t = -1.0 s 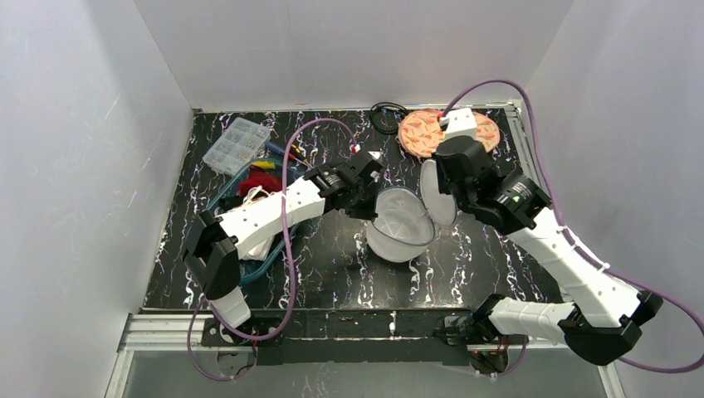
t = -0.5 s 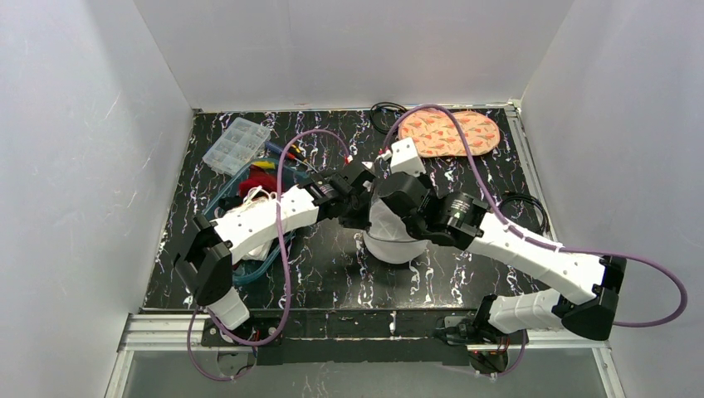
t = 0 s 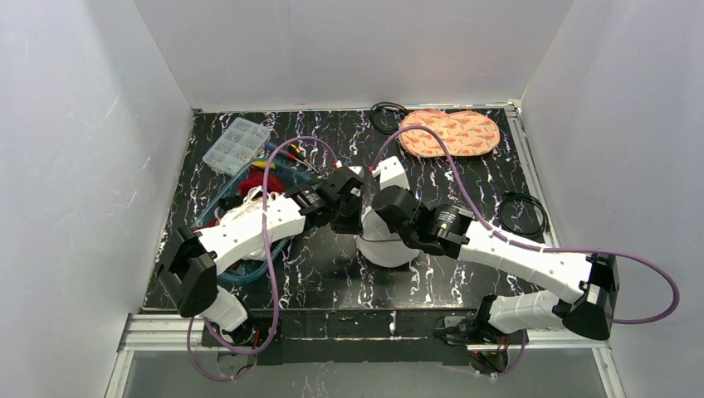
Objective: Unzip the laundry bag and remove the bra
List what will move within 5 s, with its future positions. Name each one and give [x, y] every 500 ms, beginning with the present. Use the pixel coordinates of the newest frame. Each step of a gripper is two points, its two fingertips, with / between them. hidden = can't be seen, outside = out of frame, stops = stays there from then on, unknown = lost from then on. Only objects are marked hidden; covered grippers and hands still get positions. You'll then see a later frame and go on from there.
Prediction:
round white mesh laundry bag: [387, 235] [384, 238] [381, 240] [380, 242] [380, 240] [381, 239] [382, 239] [383, 239] [378, 242] stops
robot's left gripper: [361, 232]/[362, 232] [355, 240]/[357, 240] [350, 245]/[352, 245] [347, 247]/[350, 247] [338, 246]/[346, 246] [329, 238]/[349, 238] [342, 223]/[377, 225] [342, 229]/[377, 233] [346, 233]/[368, 235] [338, 247]/[344, 247] [340, 244]/[346, 245]
robot's right gripper: [393, 207]/[393, 207] [375, 219]/[375, 219] [358, 235]/[358, 235] [353, 250]/[357, 248] [345, 253]/[363, 244] [370, 239]/[392, 230] [396, 235]/[420, 231] [404, 237]/[428, 234] [404, 247]/[427, 244] [399, 249]/[423, 246] [395, 239]/[417, 239]

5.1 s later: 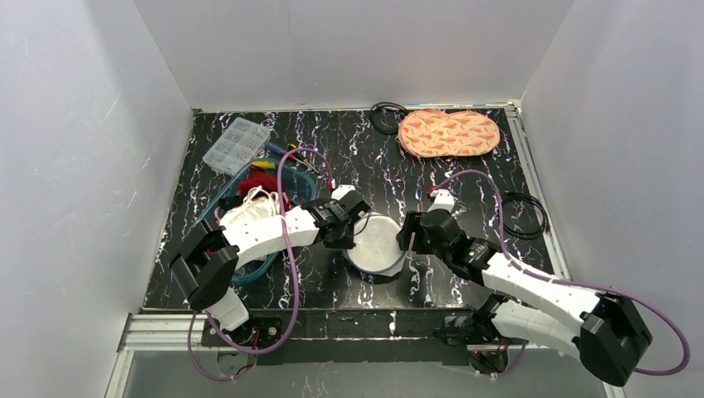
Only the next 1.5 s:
robot's left gripper: [340, 244]/[346, 244] [343, 243]/[349, 243] [334, 240]/[351, 240] [307, 225]/[336, 223]
robot's right gripper: [398, 235]/[419, 236] [403, 240]/[422, 242] [404, 238]/[431, 240] [413, 221]/[439, 219]

